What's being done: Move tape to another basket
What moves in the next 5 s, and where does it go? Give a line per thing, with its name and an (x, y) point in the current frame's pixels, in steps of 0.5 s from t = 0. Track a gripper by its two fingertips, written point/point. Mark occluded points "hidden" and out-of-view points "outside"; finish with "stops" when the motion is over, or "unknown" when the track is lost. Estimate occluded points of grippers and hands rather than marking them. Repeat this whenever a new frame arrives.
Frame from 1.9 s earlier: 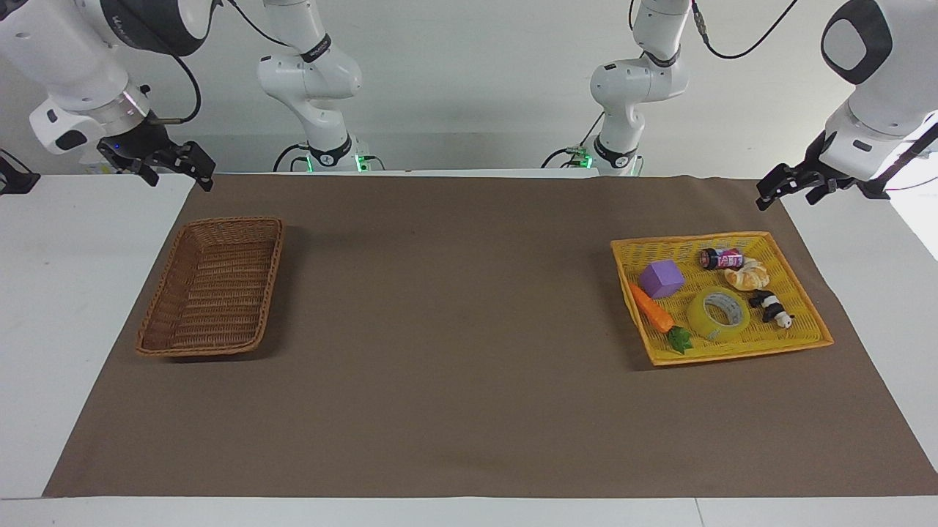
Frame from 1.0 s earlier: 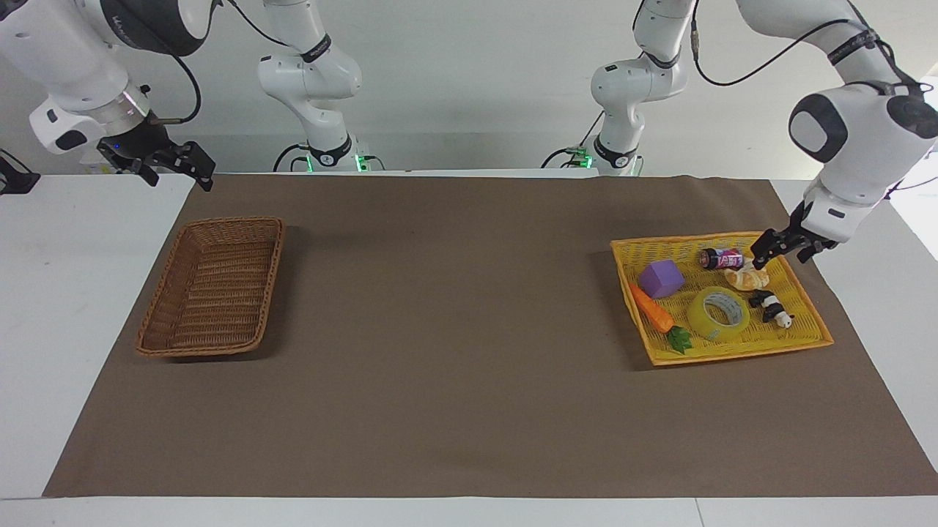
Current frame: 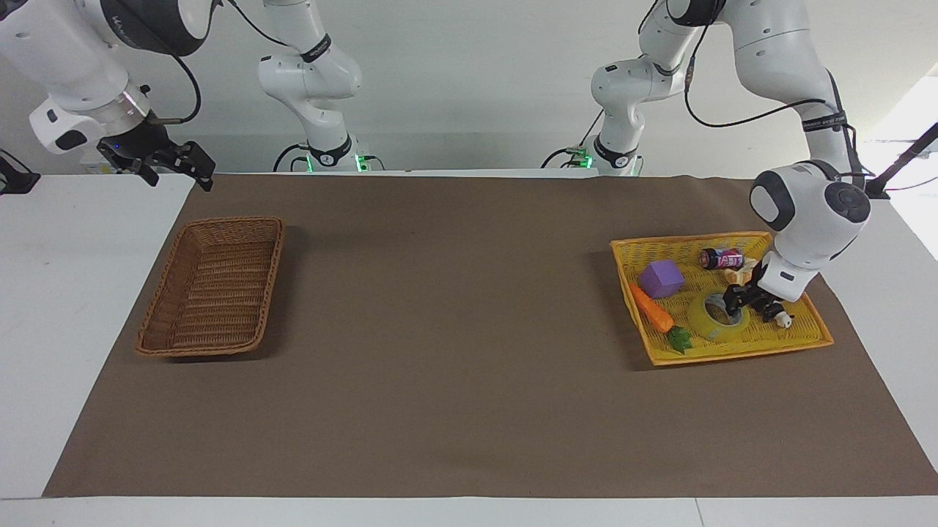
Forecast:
yellow tape roll: (718, 313) (721, 315) (733, 309) (696, 290) (600, 275) (554, 265) (555, 261) (558, 259) (554, 255) stops
robot's left gripper: (732, 312)/(757, 308) (733, 318)/(743, 316) (747, 313)/(755, 311) (683, 289)/(692, 287) (572, 270)/(581, 267) (572, 270)/(582, 267) (566, 261)/(575, 259) (571, 263)/(580, 260) (568, 258)/(577, 255) stops
robot's right gripper: (157, 182)/(207, 187) (157, 182)/(207, 187) (157, 182)/(207, 187) (157, 182)/(207, 187) (191, 193)/(237, 187) (303, 231)/(334, 207) (439, 257)/(459, 233) (496, 258)/(518, 237) (517, 256)/(540, 236) (523, 261)/(544, 243) (533, 258)/(546, 246)

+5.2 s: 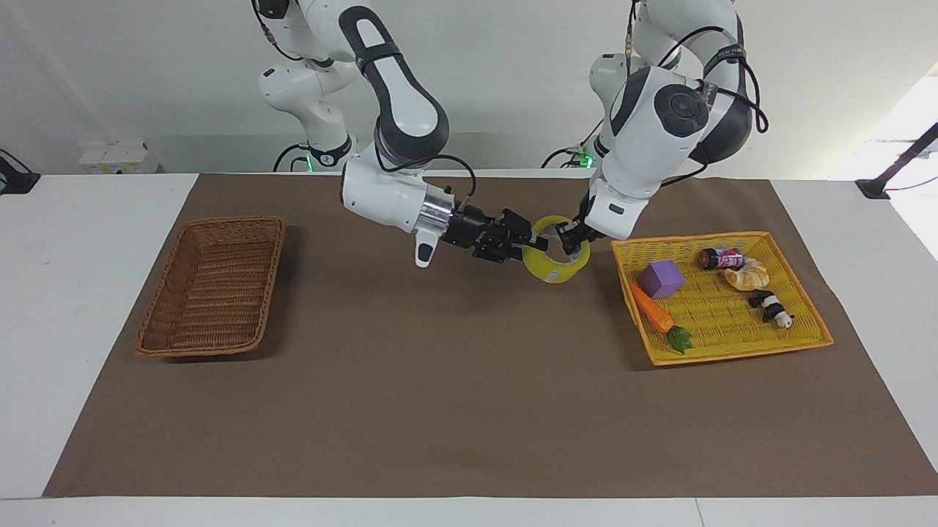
yellow tape roll: (555, 249) (556, 248) (512, 261) (365, 271) (242, 259) (231, 262) (235, 270) stops
robot's left gripper: (568, 252)/(577, 249) (582, 223)/(620, 214) (757, 227)/(797, 218) (790, 222)/(830, 213) (787, 204)/(830, 194) (773, 203)/(820, 195) (768, 205)/(815, 197) (772, 209)/(819, 200) (759, 189)/(805, 181) (750, 200)/(795, 192) (756, 204)/(801, 197)
robot's right gripper: (533, 257)/(546, 246) (535, 257)/(549, 246) (501, 272)/(516, 260) (343, 282)/(354, 270) (208, 262)/(217, 250) (212, 271)/(221, 259) (218, 276)/(227, 264) (187, 284)/(215, 261) (168, 236)/(215, 222) (157, 181)/(211, 175) (163, 189)/(218, 185)

